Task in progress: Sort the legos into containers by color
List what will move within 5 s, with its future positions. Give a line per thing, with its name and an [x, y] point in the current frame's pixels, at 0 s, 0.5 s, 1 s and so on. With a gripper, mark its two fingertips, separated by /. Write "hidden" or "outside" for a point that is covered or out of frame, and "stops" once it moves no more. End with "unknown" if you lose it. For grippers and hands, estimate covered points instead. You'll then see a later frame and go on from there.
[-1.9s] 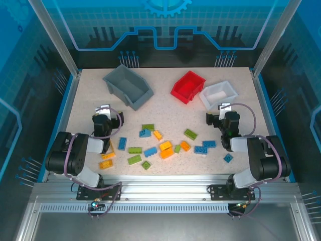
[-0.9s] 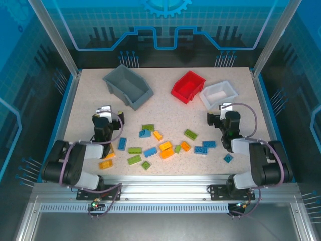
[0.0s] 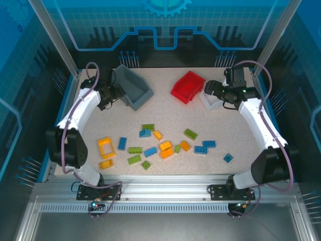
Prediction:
red bin: [188, 87] [188, 87] [188, 87] [188, 87] [188, 87] [188, 87] [188, 88] [187, 89] [186, 89] [184, 94] [184, 97]
white bin: [218, 95] [218, 95] [218, 95] [218, 95] [215, 98] [211, 100] [208, 102] [206, 102] [205, 102] [204, 104] [205, 105]
robot's left gripper: [106, 104]/[120, 95] [113, 100]/[124, 93] [118, 95]/[130, 88] [131, 101]/[143, 97] [133, 102]/[146, 98] [147, 105]/[158, 102] [148, 106]/[160, 104] [149, 106]/[161, 104] [139, 110]/[152, 107] [114, 100]/[125, 92] [119, 95]/[122, 93]
robot's right gripper: [209, 88]/[223, 94] [201, 84]/[215, 89] [208, 81]/[218, 86] [212, 83]/[218, 87] [214, 88]/[216, 89] [204, 91]/[206, 92] [198, 87]/[206, 93] [195, 86]/[203, 92] [194, 92]/[198, 94] [191, 95]/[194, 97] [192, 97]/[195, 98]

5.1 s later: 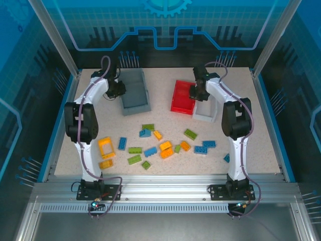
gray bin: [134, 91] [141, 97] [145, 97] stops
red bin: [184, 97] [183, 102] [178, 101] [174, 100] stops
white bin: [206, 105] [206, 108] [201, 105] [197, 103] stops
orange lego window frame: [106, 148] [106, 148] [106, 148] [106, 148] [106, 148] [106, 148] [106, 149] [114, 135] [134, 101] [146, 91] [144, 94]
robot's left gripper: [120, 94]/[121, 94] [131, 103]/[132, 103] [132, 99]/[134, 99] [130, 98]/[137, 97] [108, 95]/[122, 91] [108, 142]/[116, 137] [109, 143]/[114, 141] [111, 142]/[111, 142] [138, 89]/[138, 89] [152, 87]/[152, 87] [150, 91]/[150, 91]
robot's right gripper: [192, 98]/[196, 99] [191, 105]/[194, 105] [184, 102]/[187, 102] [180, 99]/[188, 100] [186, 86]/[199, 87] [148, 152]/[158, 144] [142, 156]/[152, 148] [142, 155]/[152, 147] [157, 117]/[170, 113] [164, 98]/[178, 96] [165, 102]/[178, 100]

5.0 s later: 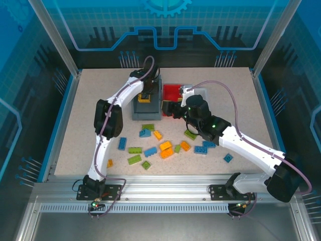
small square blue brick: [228, 158] [228, 158] [228, 158] [228, 158] [228, 158] [228, 158] [228, 158] [225, 152] [210, 127] [193, 103] [191, 104]
robot's left gripper: [150, 91]/[150, 91] [147, 91]/[150, 91] [148, 82]/[157, 82] [168, 132]/[182, 139] [179, 143]/[192, 150] [186, 149]/[198, 156] [186, 151]/[198, 158] [186, 150]/[197, 157] [167, 119]/[182, 121] [163, 104]/[179, 103] [154, 112]/[169, 111]
robot's right gripper: [165, 101]/[178, 100] [163, 105]/[176, 103] [177, 110]/[191, 109] [207, 128]/[219, 137] [225, 136]/[233, 150] [226, 152]/[236, 165] [224, 154]/[233, 163] [226, 154]/[230, 158] [205, 117]/[210, 119] [192, 99]/[197, 100] [191, 99]/[199, 101]

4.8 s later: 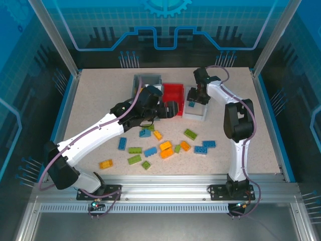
long green brick: [191, 134] [191, 134] [191, 134] [191, 134] [185, 123] [174, 105] [172, 99] hidden hidden [169, 99] [169, 99]
robot's left gripper: [159, 108]/[175, 107] [144, 116]/[159, 114] [148, 125]/[159, 123] [159, 140]/[171, 138] [159, 140]/[170, 138] [147, 118]/[159, 115] [138, 107]/[149, 103] [125, 127]/[135, 122] [107, 161]/[114, 151] [107, 168]/[108, 155] [107, 167]/[107, 162]
robot's right gripper: [190, 100]/[198, 102] [191, 93]/[200, 95] [192, 116]/[198, 116] [186, 135]/[195, 131] [188, 135]/[193, 133] [172, 104]/[177, 103] [169, 96]/[174, 97] [168, 95]/[175, 97] [152, 113]/[160, 110] [140, 151]/[146, 143] [138, 153]/[143, 146]

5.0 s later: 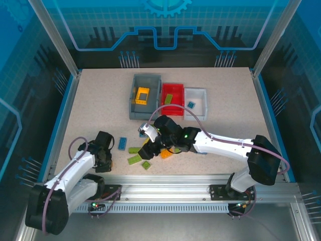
yellow-orange brick: [106, 164] hidden [147, 97] [147, 94] [151, 95] [154, 97] stops
long blue brick: hidden hidden [209, 144] [209, 144] [209, 144] [209, 144] [208, 140] [207, 132] [206, 125] [202, 115] [198, 104]
robot's left gripper: [107, 168]/[107, 162] [114, 130]/[117, 125] [143, 93]/[148, 91] [144, 96]/[149, 95] [147, 94]/[153, 92] [145, 94]/[153, 92] [173, 122]/[184, 127] [179, 139]/[189, 146] [173, 134]/[184, 140] [166, 116]/[178, 118] [166, 113]/[178, 115]
robot's right gripper: [138, 153]/[143, 146] [152, 129]/[160, 124] [159, 112]/[168, 110] [160, 110]/[169, 108] [160, 111]/[169, 110] [172, 114]/[181, 115] [210, 134]/[219, 145] [207, 138]/[212, 147] [209, 133]/[212, 137] [198, 95]/[202, 96] [194, 99]/[202, 100]

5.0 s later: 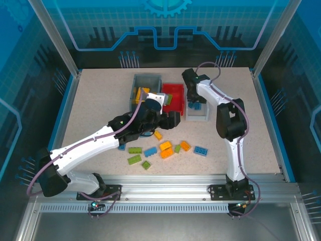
long green brick: [135, 150] [135, 150] [135, 150] [135, 150] [135, 150] [146, 137] [164, 114] [175, 101] stops
robot's left gripper: [166, 113]/[178, 115] [143, 124]/[155, 122] [134, 130]/[146, 128] [125, 152]/[133, 143] [130, 154]/[134, 145] [132, 149]/[134, 146] [155, 110]/[157, 108] [176, 95]/[178, 95] [172, 98]/[179, 98] [162, 96]/[170, 95] [108, 121]/[117, 115]
robot's right gripper: [194, 99]/[202, 100] [193, 89]/[200, 91] [177, 115]/[187, 113] [157, 145]/[166, 138] [153, 147]/[162, 139] [154, 145]/[162, 138] [179, 118]/[190, 117] [187, 109]/[196, 111] [187, 114]/[197, 116] [177, 128]/[187, 127] [128, 141]/[138, 135]

